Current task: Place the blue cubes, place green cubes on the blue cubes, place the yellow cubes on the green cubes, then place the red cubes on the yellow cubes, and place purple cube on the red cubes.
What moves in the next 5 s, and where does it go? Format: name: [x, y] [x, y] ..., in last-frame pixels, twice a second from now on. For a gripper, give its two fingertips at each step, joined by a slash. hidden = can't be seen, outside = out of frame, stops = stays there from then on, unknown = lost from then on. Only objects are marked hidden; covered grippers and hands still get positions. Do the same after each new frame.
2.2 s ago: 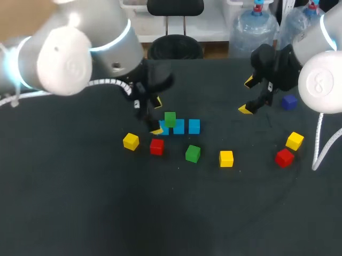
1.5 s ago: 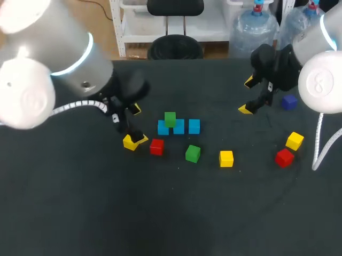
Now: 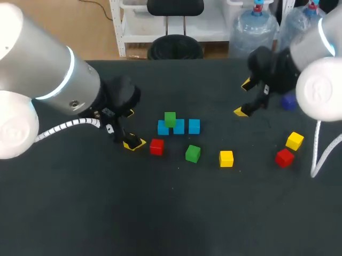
robot's right gripper: [238, 113]/[245, 89] [228, 130]/[237, 106] [217, 148]/[223, 124] [207, 157]/[209, 134] [201, 159]/[205, 140] [196, 162]/[199, 141] [197, 165]/[201, 144] [196, 164]/[200, 144] [196, 160]/[199, 149] [195, 166]/[199, 147] [195, 162]/[197, 149]

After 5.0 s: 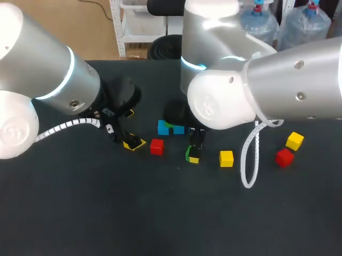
green cube: [193, 154] [194, 152] [195, 151] [198, 139] [203, 122] [204, 119] [198, 115] [194, 116] [191, 118] [189, 119] [188, 119]
robot's right gripper: [195, 162]/[197, 149] [195, 159]/[197, 152] [193, 154]/[194, 146] [204, 137]/[202, 130] [208, 124]/[206, 116] [209, 122]/[206, 114] [203, 118]/[201, 111] [198, 119]/[196, 112] [196, 121]/[195, 114] [193, 121]/[192, 114] [192, 121]/[191, 115]

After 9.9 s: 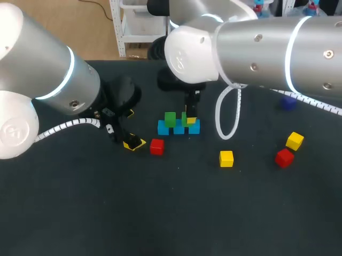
robot's right gripper: [191, 122]/[190, 115] [192, 122]/[191, 114] [192, 124]/[191, 112] [193, 118]/[192, 99] [208, 121]/[207, 102] [223, 141]/[218, 120] [227, 145]/[220, 120] [226, 147]/[219, 122] [228, 154]/[221, 128] [234, 165]/[228, 140] [234, 171]/[228, 147]

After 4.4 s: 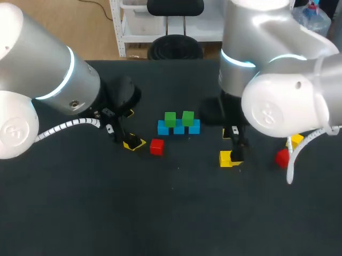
yellow cube: [226, 159] [226, 159] [226, 159] [226, 159] [225, 156] [222, 139] [217, 116] [201, 108] [190, 109] [185, 110] [181, 110]
robot's right gripper: [234, 163]/[227, 138] [233, 170]/[228, 146] [235, 170]/[229, 147] [232, 164]/[229, 151] [231, 160]/[228, 152] [228, 143]/[227, 135] [223, 120]/[222, 112] [207, 111]/[206, 103] [195, 113]/[194, 105] [189, 113]/[188, 105] [186, 112]/[185, 105]

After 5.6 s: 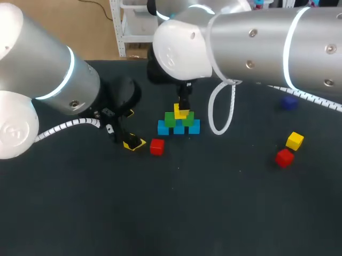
robot's right gripper: [185, 114]/[184, 106] [184, 114]/[184, 107] [184, 114]/[184, 107] [183, 114]/[183, 107] [183, 114]/[183, 107] [183, 116]/[182, 105] [183, 121]/[183, 100] [195, 115]/[193, 94] [223, 126]/[220, 104] [248, 129]/[240, 105] [268, 133]/[258, 107]

